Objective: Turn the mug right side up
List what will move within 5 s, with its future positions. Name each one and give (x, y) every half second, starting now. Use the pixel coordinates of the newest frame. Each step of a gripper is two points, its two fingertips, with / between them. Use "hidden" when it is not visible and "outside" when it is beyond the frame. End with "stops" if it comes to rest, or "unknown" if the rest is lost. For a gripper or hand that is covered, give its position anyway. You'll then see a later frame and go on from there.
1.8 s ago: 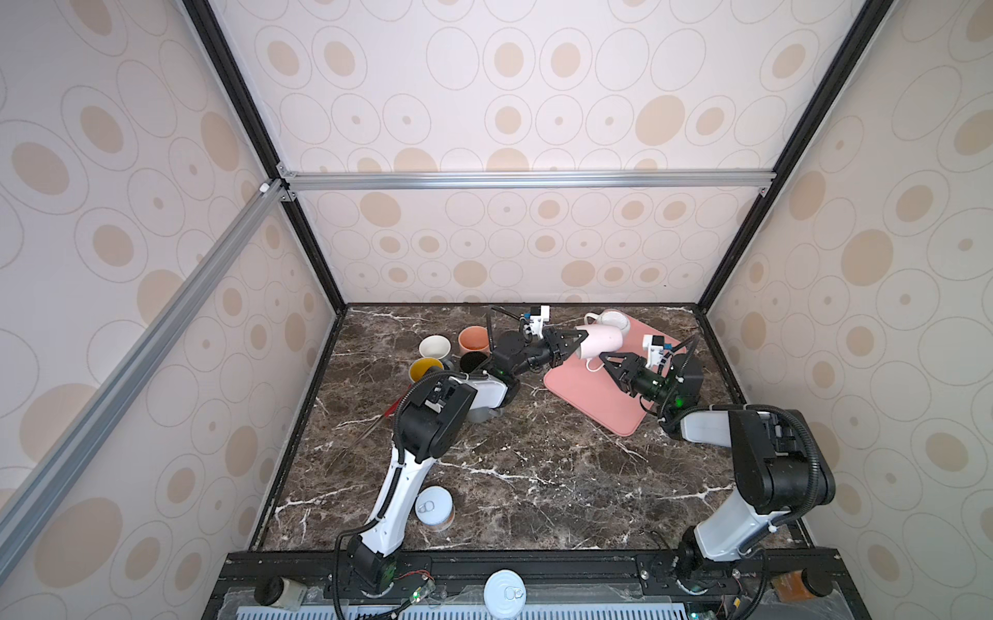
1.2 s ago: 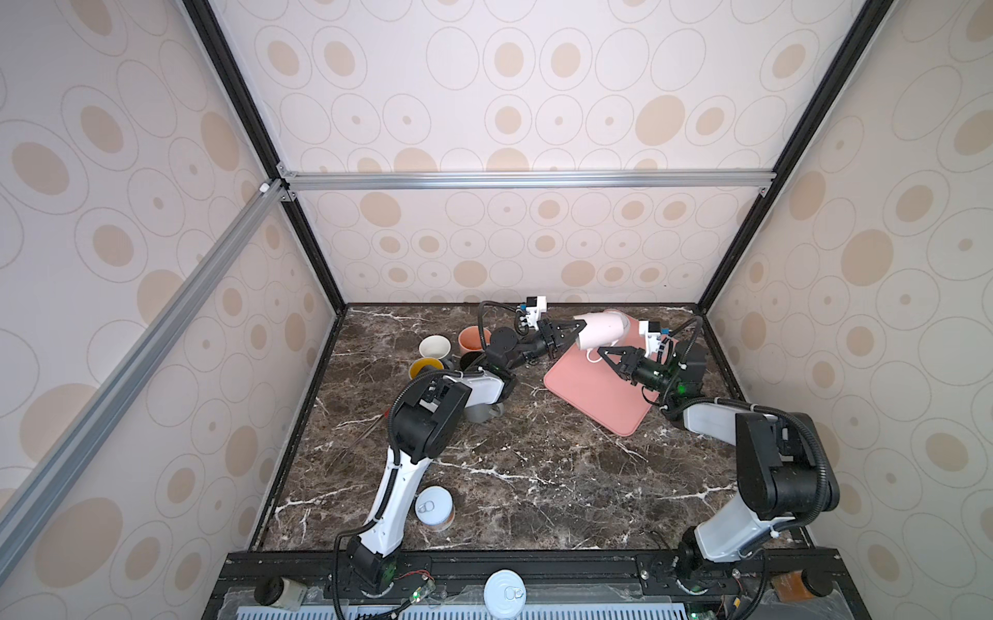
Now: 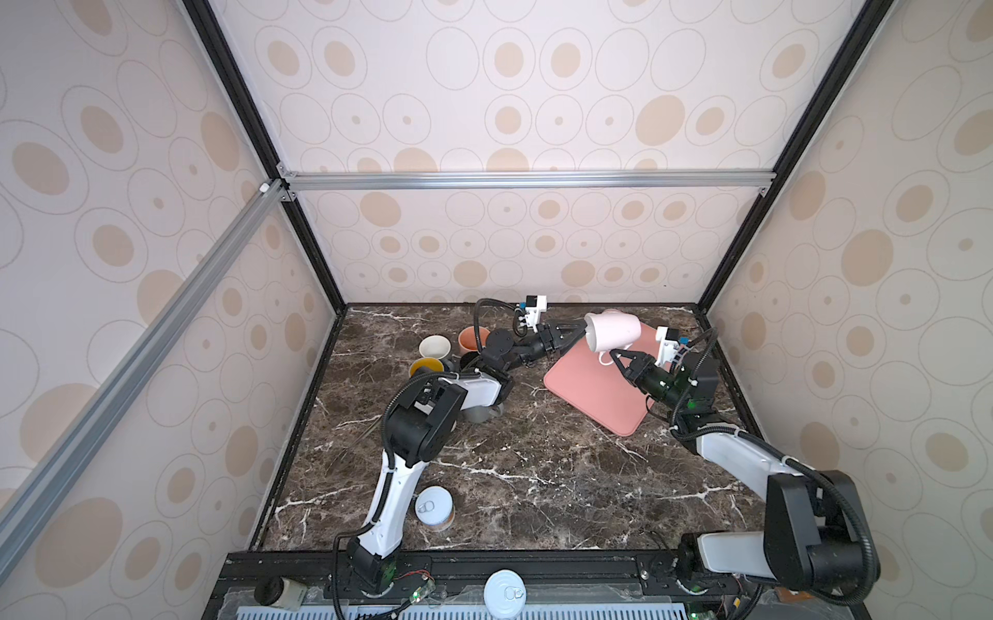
pale pink mug: (611, 332) (617, 328) (623, 323) (616, 323) (588, 329) (584, 333) (578, 333) (568, 336) (535, 351) (479, 370) (456, 391)
robot's left gripper: (584, 329)/(585, 323) (579, 328)/(584, 326) (594, 360)/(607, 369) (590, 360)/(606, 372) (585, 358)/(595, 364) (578, 355)/(587, 362) (575, 355)/(581, 359) (568, 355)/(572, 357) (536, 372)/(540, 373) (476, 393)/(481, 392) (461, 423)/(466, 422)
robot's right gripper: (613, 351)/(615, 353) (630, 351)/(631, 352) (636, 344)/(638, 345) (621, 339)/(622, 340) (593, 345)/(594, 345) (586, 349)/(587, 350) (579, 350)/(580, 351) (571, 352)/(578, 358) (557, 363)/(566, 369) (562, 367)/(571, 372) (571, 368)/(581, 373)

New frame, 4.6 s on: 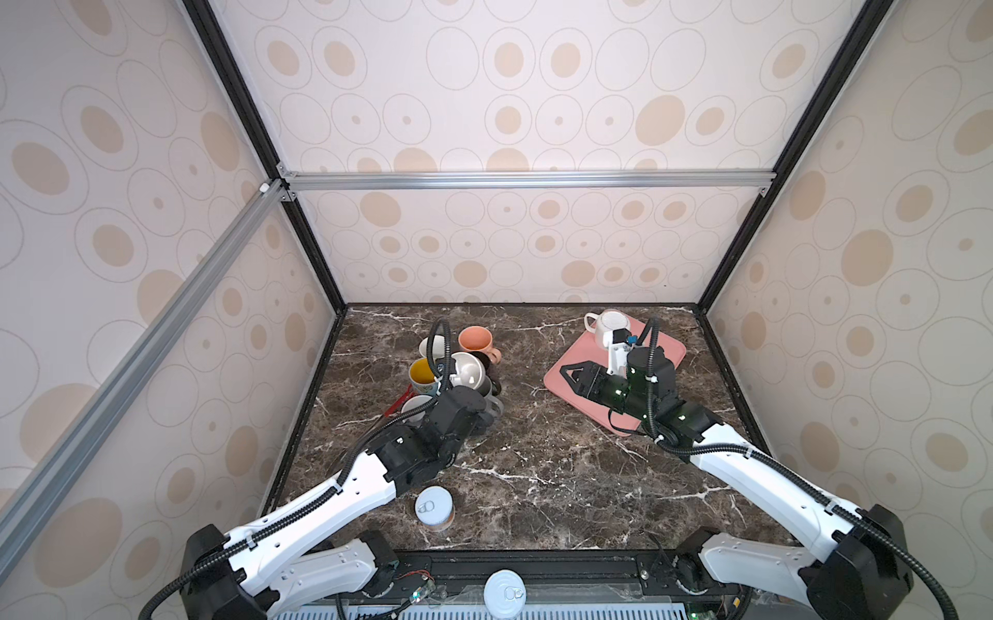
pale pink mug: (467, 374) (453, 395) hidden hidden hidden hidden hidden hidden hidden hidden (482, 425)
robot's left gripper: (466, 397)/(471, 397) (462, 425)/(467, 423) (463, 421)/(468, 419) (467, 431)/(472, 429) (479, 450)/(483, 448) (476, 445)/(481, 443) (474, 441)/(483, 436) (470, 443)/(488, 435) (472, 438)/(495, 428) (477, 430)/(502, 420) (481, 403)/(506, 393)
robot's right gripper: (562, 368)/(572, 372) (577, 370)/(587, 375) (597, 362)/(607, 368) (601, 362)/(611, 368) (617, 361)/(626, 368) (620, 365)/(630, 372) (620, 367)/(630, 374) (620, 369)/(630, 376) (620, 370)/(631, 377) (621, 370)/(631, 377) (618, 362)/(630, 369)

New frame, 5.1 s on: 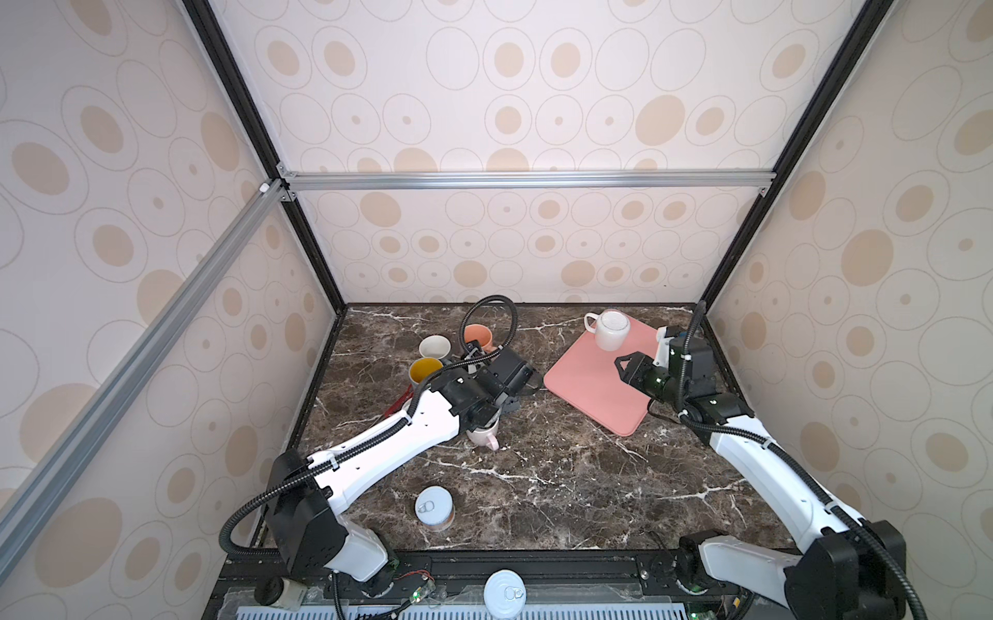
wide white mug: (610, 330) (610, 330) (610, 330) (608, 332) (601, 342) (595, 362) (590, 381) (595, 388) (602, 388) (612, 388) (614, 388)
robot's left gripper: (482, 400)/(508, 391) (495, 350)/(523, 347) (533, 326)/(557, 329) (547, 326)/(569, 330) (537, 338)/(558, 341) (530, 337)/(551, 340) (532, 349)/(552, 353) (555, 366)/(572, 370) (573, 386)/(586, 388) (599, 403)/(612, 407) (571, 356)/(583, 371)
robot's right gripper: (618, 359)/(630, 366) (628, 327)/(641, 335) (621, 317)/(635, 324) (614, 297)/(627, 303) (599, 314)/(609, 317) (592, 333)/(601, 336) (598, 360)/(607, 363) (613, 373)/(623, 377) (607, 356)/(611, 358) (592, 361)/(596, 362) (629, 353)/(634, 356)

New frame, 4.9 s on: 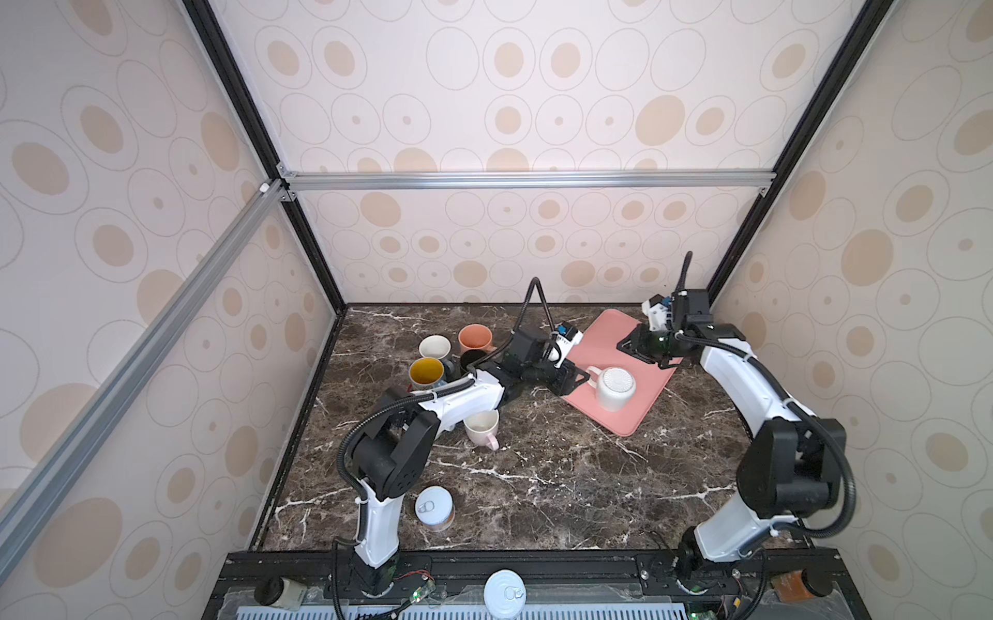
wide white mug: (614, 388) (614, 388) (614, 388) (618, 389) (620, 389) (624, 392) (624, 398) (624, 402) (618, 390) (602, 364) (591, 338)
robot's left gripper: (577, 368)/(590, 378) (591, 350)/(594, 372) (594, 369)/(593, 386) (603, 370)/(601, 389) (608, 359)/(604, 390) (605, 381)/(604, 392) (603, 389)/(603, 396) (607, 394)/(607, 399) (598, 389)/(600, 393) (568, 363)/(570, 363) (572, 351)/(574, 349)
robot's right gripper: (618, 345)/(623, 347) (637, 386)/(644, 389) (637, 393)/(643, 397) (636, 399)/(642, 402) (633, 411)/(639, 414) (631, 415)/(637, 418) (631, 416)/(637, 419) (633, 415)/(639, 419) (637, 407)/(646, 413) (623, 409)/(629, 418) (602, 374)/(606, 383)

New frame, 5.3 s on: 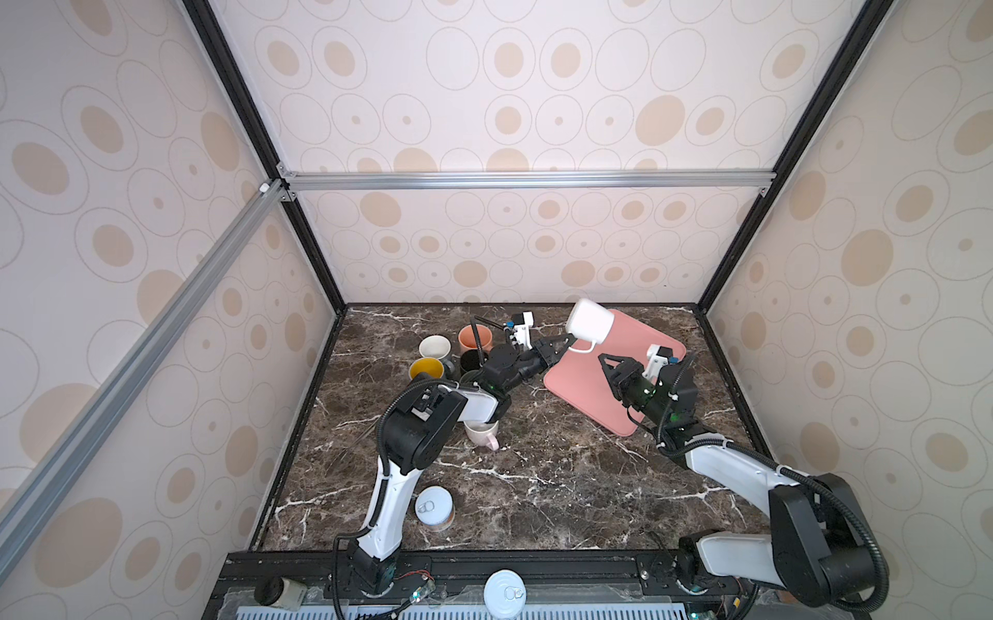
wide white mug: (590, 322) (587, 309) (585, 300) (586, 298) (580, 296) (580, 308) (551, 329) (462, 399) (421, 440) (419, 457) (420, 457)
robot's left gripper: (572, 338)/(574, 337) (570, 320)/(570, 319) (568, 320)/(569, 319) (568, 318)/(568, 316) (565, 318)/(566, 316) (546, 318)/(549, 316) (452, 298)/(464, 298) (359, 344)/(375, 335) (366, 352)/(380, 344) stops
robot's right gripper: (602, 356)/(604, 365) (585, 336)/(588, 343) (587, 334)/(590, 340) (576, 321)/(577, 325) (574, 318)/(575, 320) (576, 330)/(578, 331) (555, 347)/(558, 347) (477, 409)/(481, 405) (439, 441)/(441, 436) (437, 456)/(439, 450) (441, 458)/(442, 453)

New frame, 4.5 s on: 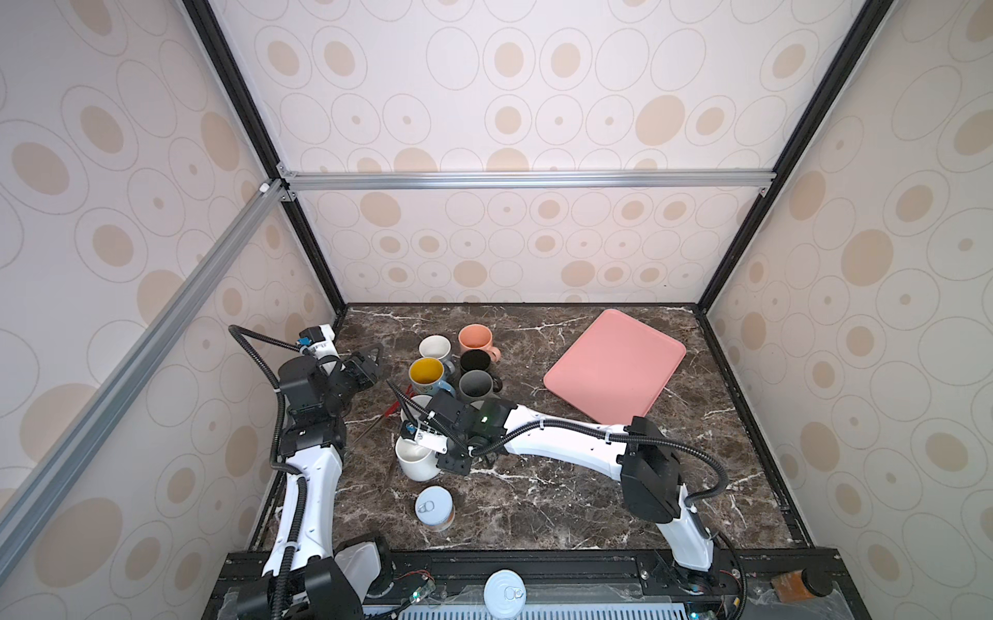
robot's left gripper: (366, 353)/(381, 346) (366, 353)/(381, 346) (365, 352)/(381, 344) (336, 345)/(371, 338) (321, 389)/(364, 376) (338, 403)/(378, 393) (357, 396)/(396, 389) (362, 387)/(401, 381) (363, 390)/(403, 384) (361, 393)/(401, 386) (374, 383)/(414, 382)
robot's right gripper: (437, 456)/(439, 450) (440, 458)/(442, 453) (438, 458)/(443, 442) (444, 428)/(456, 406) (557, 367)/(597, 351) (655, 388)/(698, 395) (660, 394)/(702, 404) (653, 390)/(693, 398) (645, 391)/(684, 397) stops

